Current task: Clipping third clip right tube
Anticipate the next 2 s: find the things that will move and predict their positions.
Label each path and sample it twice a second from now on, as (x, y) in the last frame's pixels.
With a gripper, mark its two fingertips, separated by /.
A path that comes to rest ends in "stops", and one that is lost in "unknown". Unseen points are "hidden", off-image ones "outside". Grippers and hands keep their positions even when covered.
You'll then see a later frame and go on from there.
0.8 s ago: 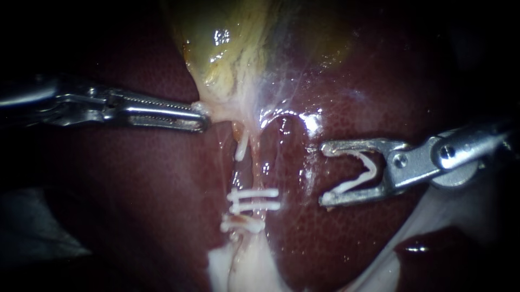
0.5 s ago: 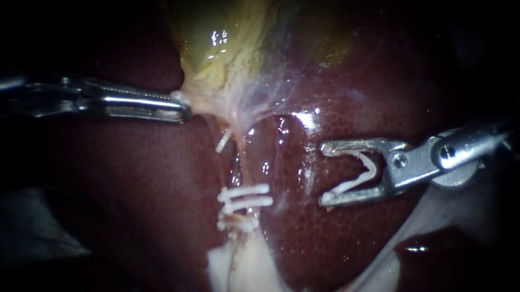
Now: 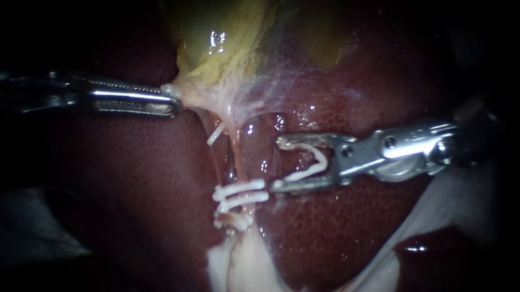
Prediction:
white surgical clip: (306, 163) (255, 156) (246, 151) (238, 147) (229, 143)
right gripper: (278, 141)/(273, 187) (238, 136)/(225, 174) (225, 137)/(216, 167) (211, 138)/(206, 160) (197, 139)/(197, 153)

